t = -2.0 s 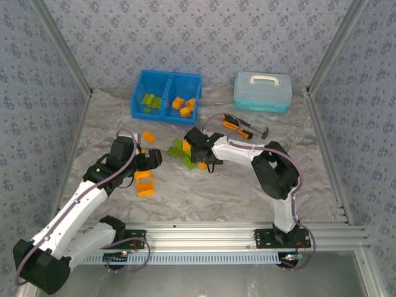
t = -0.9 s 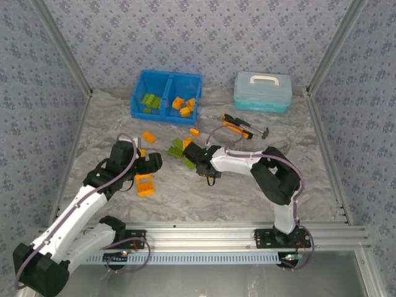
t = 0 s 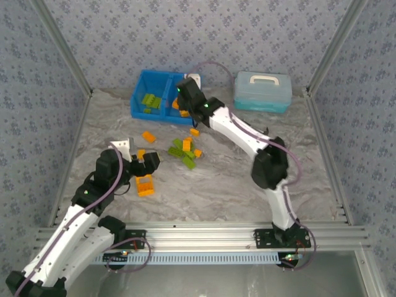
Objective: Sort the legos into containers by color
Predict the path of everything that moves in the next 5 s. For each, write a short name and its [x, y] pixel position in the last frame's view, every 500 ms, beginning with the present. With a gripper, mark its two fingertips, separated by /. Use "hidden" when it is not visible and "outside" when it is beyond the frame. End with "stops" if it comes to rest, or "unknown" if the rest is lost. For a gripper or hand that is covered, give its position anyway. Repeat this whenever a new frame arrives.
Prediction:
orange rectangular lego brick: [148, 137] [148, 137] [148, 137] [148, 137] [148, 137] [149, 137] hidden hidden [189, 96] stops
robot's left gripper: [136, 157]/[156, 154] [136, 163]/[155, 159] [132, 167]/[152, 160] [134, 155]/[151, 146] [139, 139]/[152, 129] [146, 140]/[152, 135] [156, 114]/[161, 111] [176, 86]/[183, 84] [172, 82]/[185, 79] [142, 126]/[157, 123] [134, 156]/[152, 152]
robot's right gripper: [185, 97]/[191, 97] [181, 96]/[189, 95] [181, 94]/[195, 92] [197, 124]/[218, 121] [204, 138]/[228, 135] [209, 142]/[232, 139] [209, 142]/[233, 139] [215, 141]/[239, 139] [219, 143]/[243, 141] [217, 141]/[241, 140] [215, 143]/[238, 142]

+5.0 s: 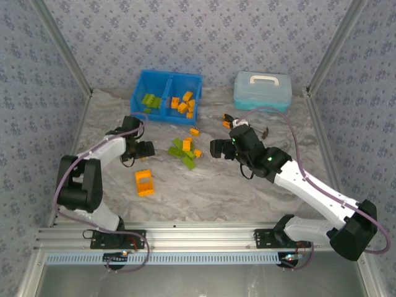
small orange lego brick: [141, 154] [142, 155] hidden hidden hidden [184, 100] stops
green lego brick: [189, 153] [189, 153] [189, 153] [189, 153] [189, 153] [189, 153] [189, 153] [189, 153] hidden [183, 149] [178, 134]
robot's left gripper: [132, 157]/[150, 152] [138, 154]/[148, 151] [142, 151]/[149, 149] [169, 98]/[176, 97] [175, 76]/[185, 75] [170, 77]/[185, 76] [145, 126]/[162, 121] [140, 160]/[157, 156] [139, 164]/[157, 160] [139, 164]/[157, 160] [131, 166]/[153, 160]
robot's right gripper: [215, 144]/[238, 143] [216, 145]/[239, 145] [216, 145]/[239, 145] [215, 144]/[237, 145] [223, 147]/[245, 150] [223, 149]/[245, 152] [216, 149]/[239, 150] [191, 157]/[204, 152] [185, 155]/[193, 151] [188, 157]/[193, 154] [182, 145]/[187, 142]

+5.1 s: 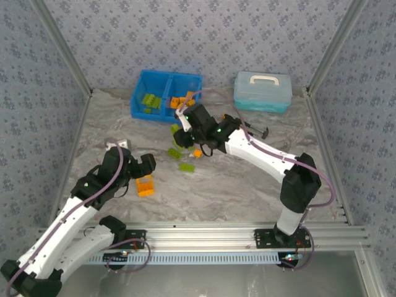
green lego brick: [176, 130] [147, 91] [149, 102] [150, 108] [150, 110] [150, 110] [150, 110] [150, 110] [150, 110] hidden [150, 110]
robot's left gripper: [128, 165]/[150, 159] [117, 165]/[138, 157] [115, 169]/[136, 160] [116, 170]/[138, 161] [140, 166]/[160, 156] [177, 168]/[192, 157] [180, 176]/[192, 165] [180, 174]/[186, 169] [178, 160]/[183, 157] [151, 96]/[157, 93] [149, 99]/[155, 96]
robot's right gripper: [177, 137]/[183, 134] [147, 96]/[153, 94] [155, 91]/[162, 90] [150, 83]/[163, 80] [179, 108]/[203, 99] [221, 147]/[246, 144] [234, 149]/[258, 149] [235, 149]/[259, 149] [234, 149]/[259, 150] [232, 150]/[255, 151] [231, 154]/[254, 155]

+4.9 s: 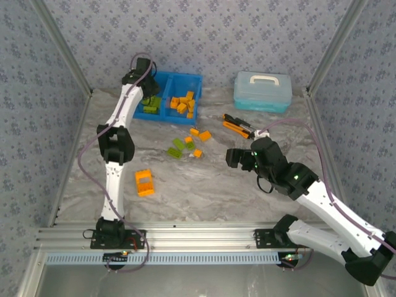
green lego brick: [174, 153] [174, 153] [174, 153] [174, 153] [173, 155] [171, 157] hidden hidden hidden [158, 94] [158, 94]
robot's left gripper: [149, 94]/[154, 91] [144, 92]/[153, 87] [156, 131]/[167, 123] [165, 158]/[178, 146] [168, 161]/[179, 151] [168, 161]/[174, 156] [154, 128]/[160, 124] [144, 85]/[149, 82] [143, 83]/[152, 76] [142, 87]/[155, 76] [163, 142]/[176, 133]
robot's right gripper: [231, 152]/[254, 153] [230, 154]/[254, 155] [227, 153]/[250, 153] [226, 153]/[249, 153] [226, 153]/[250, 153] [226, 152]/[250, 153] [223, 152]/[247, 153] [220, 151]/[244, 151] [219, 152]/[242, 152] [223, 150]/[246, 150] [224, 152]/[248, 153]

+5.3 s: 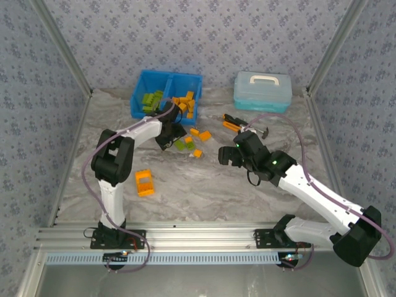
green lego brick: [179, 144] [177, 147] [176, 149] hidden hidden [158, 96] stops
robot's left gripper: [168, 145]/[181, 136] [169, 147]/[179, 140] [171, 147]/[176, 145] [157, 121]/[162, 118] [140, 79]/[145, 76] [137, 83]/[148, 76] [133, 102]/[151, 93] [134, 157]/[155, 154] [134, 161]/[155, 159] [130, 158]/[151, 155] [128, 158]/[149, 155]
robot's right gripper: [224, 153]/[247, 154] [224, 152]/[247, 154] [226, 152]/[249, 154] [227, 154]/[251, 156] [227, 155]/[250, 157] [225, 155]/[249, 157] [207, 143]/[229, 137] [198, 134]/[216, 126] [203, 136]/[211, 133] [197, 121]/[207, 118] [175, 95]/[184, 92]

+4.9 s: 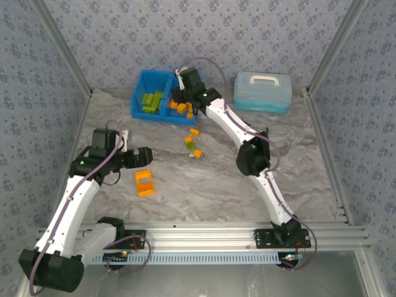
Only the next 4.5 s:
narrow orange lego brick: [194, 132] [194, 132] [194, 132] hidden hidden hidden hidden hidden hidden [173, 114]
robot's left gripper: [128, 158]/[149, 155] [127, 159]/[148, 156] [131, 159]/[151, 157] [141, 155]/[157, 158] [141, 155]/[157, 157] [139, 155]/[156, 157] [137, 154]/[155, 156] [131, 156]/[151, 157] [125, 161]/[146, 156] [127, 185]/[148, 175]
robot's right gripper: [175, 92]/[185, 89] [172, 101]/[186, 96] [186, 100]/[203, 93] [194, 130]/[207, 124] [194, 132]/[201, 129] [195, 132]/[198, 131] [183, 118]/[187, 116] [176, 100]/[180, 98] [177, 99]/[186, 96] [197, 110]/[219, 104]

